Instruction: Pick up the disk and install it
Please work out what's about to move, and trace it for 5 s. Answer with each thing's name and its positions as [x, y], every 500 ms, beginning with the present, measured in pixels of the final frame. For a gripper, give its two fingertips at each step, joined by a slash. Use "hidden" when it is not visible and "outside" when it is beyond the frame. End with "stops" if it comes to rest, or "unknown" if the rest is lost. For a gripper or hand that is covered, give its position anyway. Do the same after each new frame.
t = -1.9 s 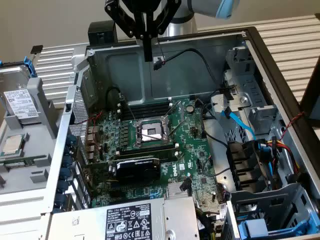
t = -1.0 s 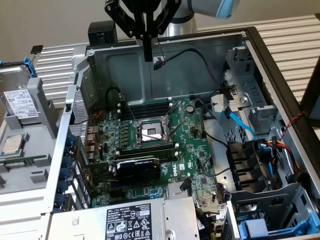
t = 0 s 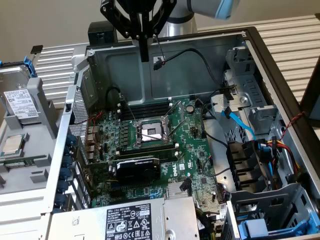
black robot gripper: [143, 61]/[147, 61] [134, 63]/[138, 63] [125, 64]/[130, 64] [117, 65]/[121, 65] [107, 66]/[112, 65] [102, 65]/[106, 65] [98, 64]/[102, 64] [94, 64]/[98, 64] [85, 65]/[89, 65] [73, 66]/[77, 66] [62, 67]/[66, 67]

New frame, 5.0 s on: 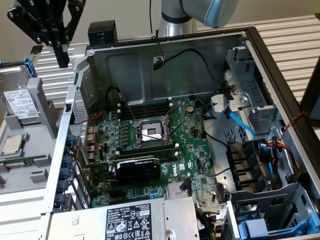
black robot gripper: [62, 67]/[66, 67] [53, 66]/[57, 66] [46, 63]/[51, 63] [40, 62]/[44, 61] [30, 62]/[35, 62] [23, 61]/[28, 60] [17, 58]/[22, 58] [13, 55]/[18, 55] [9, 52]/[14, 52] [5, 49]/[9, 49] [1, 47]/[5, 46]

